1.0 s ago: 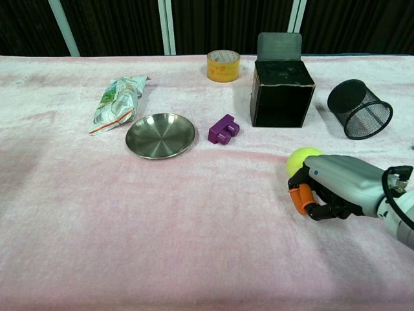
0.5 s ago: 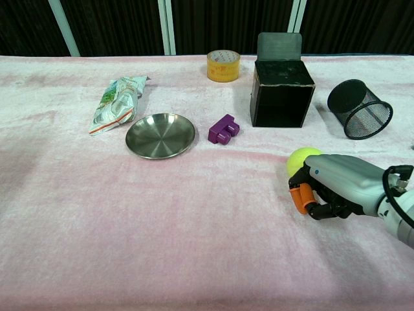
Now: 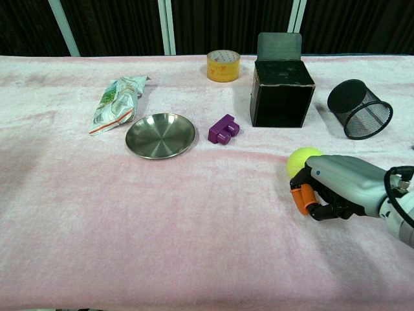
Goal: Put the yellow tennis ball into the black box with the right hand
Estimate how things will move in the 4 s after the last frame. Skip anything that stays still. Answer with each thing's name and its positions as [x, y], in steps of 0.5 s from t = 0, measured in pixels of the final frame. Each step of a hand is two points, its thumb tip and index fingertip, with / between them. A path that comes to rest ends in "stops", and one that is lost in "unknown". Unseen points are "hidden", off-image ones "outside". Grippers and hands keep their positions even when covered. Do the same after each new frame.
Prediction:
yellow tennis ball: [307, 165] [297, 155] [282, 142] [274, 126] [278, 111] [281, 102] stops
right robot hand: [306, 185]/[305, 213] [296, 178]/[295, 204] [282, 163]/[281, 188] [278, 142]/[276, 164] [275, 125]/[273, 147] [279, 115]/[275, 135] [279, 111]/[275, 132] [285, 125]/[280, 146] [353, 148]/[332, 76]

